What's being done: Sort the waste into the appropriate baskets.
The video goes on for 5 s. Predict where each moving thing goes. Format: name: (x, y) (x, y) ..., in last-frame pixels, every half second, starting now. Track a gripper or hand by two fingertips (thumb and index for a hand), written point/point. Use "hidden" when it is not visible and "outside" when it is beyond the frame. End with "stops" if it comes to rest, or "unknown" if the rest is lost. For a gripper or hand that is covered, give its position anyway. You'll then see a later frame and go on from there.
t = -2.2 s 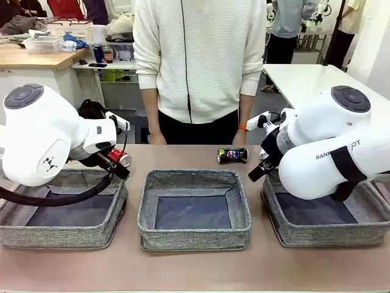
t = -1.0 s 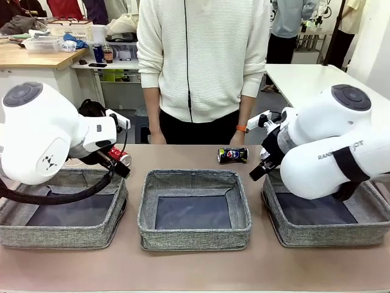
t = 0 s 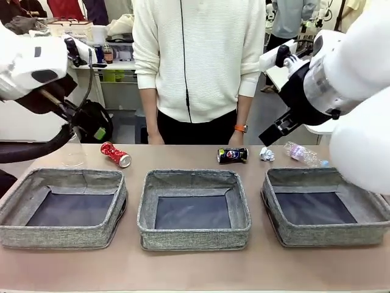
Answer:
hand on the left: (163, 151)/(158, 158) (164, 151)/(160, 158) (163, 151)/(158, 158) (163, 151)/(158, 158) (179, 137)/(175, 145) (155, 114)/(144, 123) (143, 126)/(125, 140) (144, 126)/(125, 140) stops
robot's left gripper: (100, 134)/(77, 118) (39, 128)/(53, 133) outside outside outside outside outside outside (19, 120)/(50, 121) (66, 112)/(83, 90) (70, 109)/(84, 84)
robot's right gripper: (293, 121)/(264, 140) (287, 123)/(265, 114) (373, 75)/outside (385, 79)/outside (389, 78)/outside stops

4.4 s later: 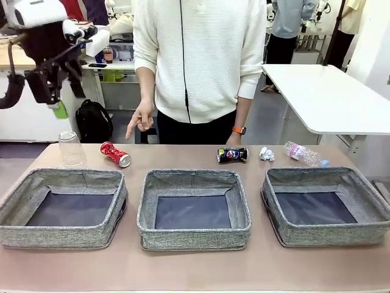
crushed red soda can: (116, 154) (116, 154) (116, 154) (116, 154) (116, 154) (115, 155) (115, 155) (114, 156) (114, 156) (114, 156) (107, 150)
hand on the left: (146, 126)/(127, 139) (146, 126)/(128, 139) (147, 126)/(128, 139) (149, 126)/(130, 140) (150, 127)/(131, 140) (151, 127)/(132, 141) stops
robot's left gripper: (60, 118)/(80, 101) (69, 105)/(81, 80) (68, 112)/(81, 91) (91, 118)/(106, 103) (104, 143)/(117, 129) (105, 155)/(115, 140) (108, 162)/(117, 149) (110, 162)/(118, 148) (114, 160)/(115, 159) (113, 159)/(114, 157) (109, 159)/(112, 154)

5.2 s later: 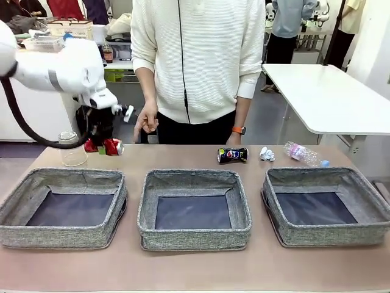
crushed red soda can: (104, 146) (89, 101) (100, 98) (113, 90) (127, 76) (167, 65) (201, 38) (190, 41) (181, 51) stops
hand on the left: (152, 126)/(135, 142) (158, 150)/(153, 157) (151, 150)/(147, 157) (148, 150)/(144, 157) (152, 150)/(147, 157) (163, 150)/(159, 157) stops
hand on the right: (226, 152)/(229, 159) (219, 151)/(222, 158) (217, 150)/(220, 157) (216, 149)/(220, 156) (220, 149)/(223, 157) (227, 151)/(230, 158) stops
robot's left gripper: (101, 151)/(104, 146) (90, 110)/(88, 109) (116, 104)/(109, 102) (113, 105)/(106, 103) (136, 85)/(123, 84) (188, 79)/(168, 81) (237, 54)/(217, 58) (203, 57)/(182, 57) (193, 64)/(174, 62) stops

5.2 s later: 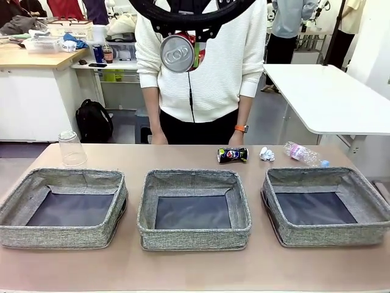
crushed red soda can: (182, 52) (182, 52) (182, 52) (182, 52) (150, 67) (73, 134) (56, 178) (59, 190) (80, 214) stops
hand on the left: (166, 150)/(162, 157) (147, 141)/(132, 149) (128, 132)/(102, 141) (124, 130)/(95, 139) (124, 130)/(96, 139) (125, 130)/(97, 139) (125, 131)/(97, 140) (125, 133)/(98, 142) (125, 133)/(98, 142) (128, 134)/(104, 143) (136, 140)/(120, 149)
robot's left gripper: (195, 65)/(175, 63) (195, 65)/(175, 63) (195, 65)/(175, 63) (195, 65)/(176, 63) (165, 75)/(149, 73) (84, 136)/(69, 134) (65, 182)/(51, 184) (74, 180)/(37, 187) (78, 176)/(44, 183) (101, 158)/(67, 170) (65, 94)/(60, 130)

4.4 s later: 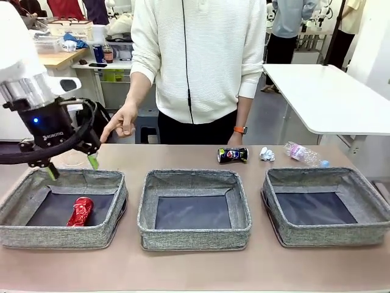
hand on the left: (127, 132)/(101, 142) (135, 139)/(117, 148) (142, 145)/(133, 153) (149, 150)/(145, 157) (159, 151)/(154, 158) stops
hand on the right: (228, 151)/(231, 159) (224, 151)/(227, 158) (220, 150)/(223, 157) (217, 150)/(220, 157) (223, 150)/(226, 157) (239, 132)/(254, 138) (255, 120)/(277, 128) (262, 120)/(283, 131) stops
robot's left gripper: (95, 166)/(59, 176) (77, 105)/(66, 136) (14, 44)/(30, 91) (37, 58)/(46, 104) (34, 57)/(43, 102) stops
robot's right gripper: (388, 78)/outside (388, 78)/outside (388, 78)/outside (388, 78)/outside (388, 78)/outside (388, 78)/outside (388, 78)/outside (388, 78)/outside (354, 100)/(340, 84) (372, 89)/(346, 91) (365, 116)/(343, 121)

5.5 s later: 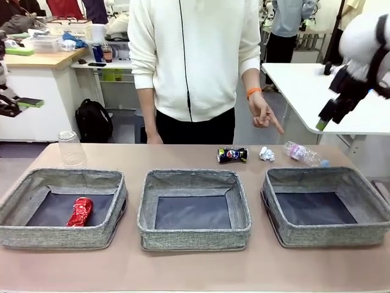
clear plastic bottle with blue cap: (305, 155) (305, 155) (305, 155) (305, 155) (306, 156) (307, 156) (309, 154) (311, 152) (319, 127) (315, 125) (301, 110)
hand on the left: (161, 150)/(157, 157) (161, 150)/(157, 157) (161, 150)/(157, 157) (160, 150)/(156, 157) (161, 151)/(156, 158) (161, 151)/(157, 158) (161, 151)/(157, 158) (161, 151)/(157, 158) (156, 151)/(151, 158) (149, 151)/(145, 158) (150, 151)/(146, 158)
hand on the right: (261, 122)/(283, 133) (263, 123)/(284, 134) (263, 123)/(285, 134) (263, 123)/(284, 134) (262, 124)/(283, 135) (262, 125)/(283, 135) (263, 125)/(284, 136) (263, 125)/(284, 135) (238, 137)/(248, 142) (225, 144)/(231, 149) (224, 147)/(229, 153)
robot's right gripper: (335, 124)/(320, 129) (327, 127)/(311, 136) (320, 135)/(305, 142) (312, 142)/(299, 148) (309, 149)/(296, 154) (304, 154)/(301, 155) (306, 152)/(300, 155) (306, 151)/(303, 153) (314, 130)/(311, 131) (310, 124)/(305, 123) (313, 120)/(308, 119)

